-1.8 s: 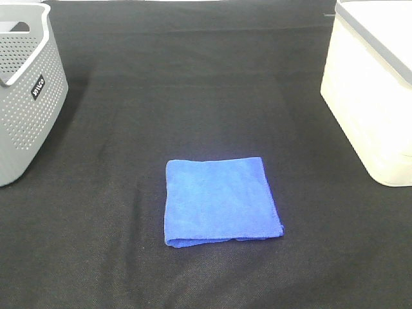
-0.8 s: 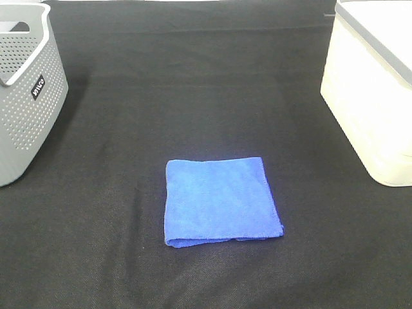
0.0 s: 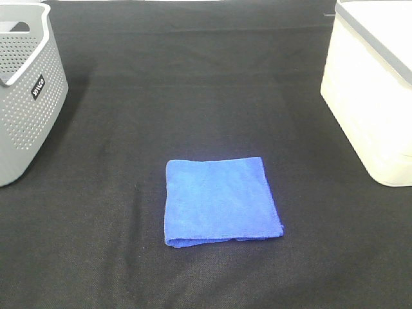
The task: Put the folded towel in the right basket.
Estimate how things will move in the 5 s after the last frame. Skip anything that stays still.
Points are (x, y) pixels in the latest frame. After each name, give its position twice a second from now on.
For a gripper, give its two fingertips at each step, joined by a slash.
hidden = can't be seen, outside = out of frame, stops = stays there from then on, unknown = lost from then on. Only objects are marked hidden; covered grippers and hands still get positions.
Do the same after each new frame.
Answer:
black robot gripper: outside outside outside outside outside outside outside (251, 168)/(300, 191) (249, 175)/(297, 196) (214, 175)/(272, 190) (215, 186)/(252, 190)

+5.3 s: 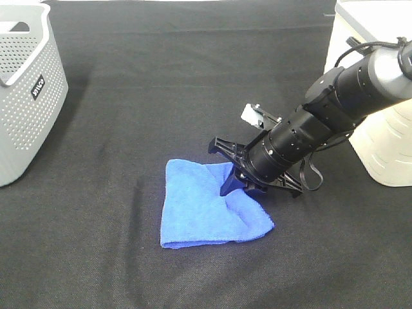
folded blue towel: (211, 205) (212, 197) (232, 117) (314, 33) (386, 10) (410, 13) hidden hidden hidden hidden hidden
black robot gripper: (222, 194)/(242, 191) (217, 179)/(238, 174) (228, 86)/(246, 80) outside outside outside outside outside outside outside outside

